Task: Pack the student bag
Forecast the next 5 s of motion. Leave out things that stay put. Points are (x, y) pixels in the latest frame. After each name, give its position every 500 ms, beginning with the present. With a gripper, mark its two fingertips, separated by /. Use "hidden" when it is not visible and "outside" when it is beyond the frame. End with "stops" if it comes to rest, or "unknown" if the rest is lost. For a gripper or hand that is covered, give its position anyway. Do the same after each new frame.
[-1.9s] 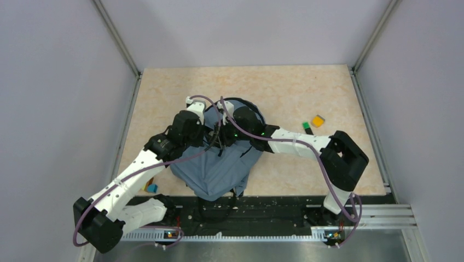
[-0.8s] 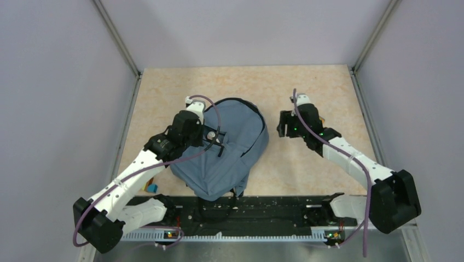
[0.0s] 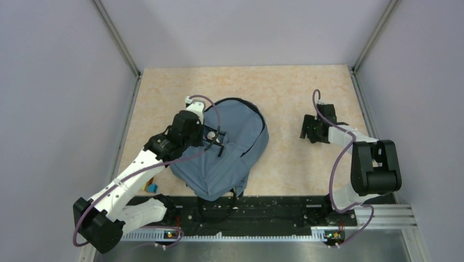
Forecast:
black highlighter with green cap: hidden (308, 135) (308, 135) (308, 135) (297, 125) (258, 118) (220, 118) (210, 126) (210, 135) (209, 136) hidden
robot's right gripper: (303, 136)/(318, 139) (299, 135)/(311, 138) (304, 132)/(313, 133) (305, 129)/(312, 130) (302, 126)/(307, 127) (254, 110)/(258, 109) (212, 118)/(215, 116) (204, 126)/(208, 124) (208, 139)/(211, 137) (207, 141)/(210, 139) (206, 142)/(213, 137)

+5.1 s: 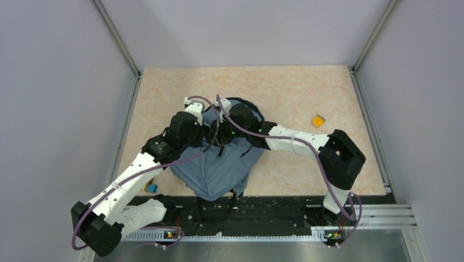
small yellow-orange block: (318, 121) (318, 121) hidden hidden hidden hidden (300, 120) (258, 115) (221, 131) (211, 137) hidden
robot's right gripper: (206, 141)/(213, 136) (234, 130)/(246, 122) (292, 119)/(308, 122) (308, 122)/(324, 129) (311, 118)/(326, 124) (313, 117)/(323, 121) (310, 117)/(317, 119) (252, 108)/(259, 107) (211, 126)/(217, 123) (204, 136)/(210, 132) (203, 142)/(209, 136)

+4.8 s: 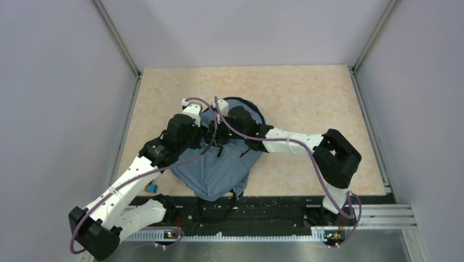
robot's left gripper: (201, 136)/(201, 136) (201, 136)/(201, 136) (198, 134)/(209, 137) (210, 134)/(226, 142) (216, 149)/(231, 152) (216, 154)/(228, 156) (224, 157)/(225, 157) (223, 156)/(223, 156) (217, 139)/(217, 139) (211, 130)/(211, 130) (202, 126)/(202, 126)
robot's right gripper: (203, 141)/(208, 136) (205, 143)/(215, 133) (217, 146)/(227, 133) (235, 154)/(245, 140) (237, 152)/(247, 140) (237, 154)/(245, 143) (234, 154)/(242, 143) (227, 152)/(233, 144) (231, 147)/(231, 146) (235, 147)/(235, 147) (242, 153)/(242, 152)

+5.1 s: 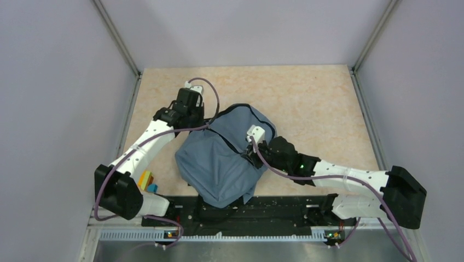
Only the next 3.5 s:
blue-grey backpack: (225, 155) (225, 155) (227, 156) (230, 157) (233, 159) stops
robot's left gripper: (203, 126)/(203, 126) (207, 126)/(207, 126) (207, 126)/(207, 126) (209, 127)/(209, 127) (211, 135)/(211, 135) (192, 125)/(209, 124) (170, 119)/(191, 115) (144, 124)/(168, 119)
robot's right gripper: (241, 154)/(243, 152) (222, 142)/(232, 131) (223, 145)/(223, 145) (232, 147)/(232, 147) (235, 149)/(235, 149) (232, 155)/(246, 140) (265, 131)/(283, 126) (313, 112)/(336, 113)

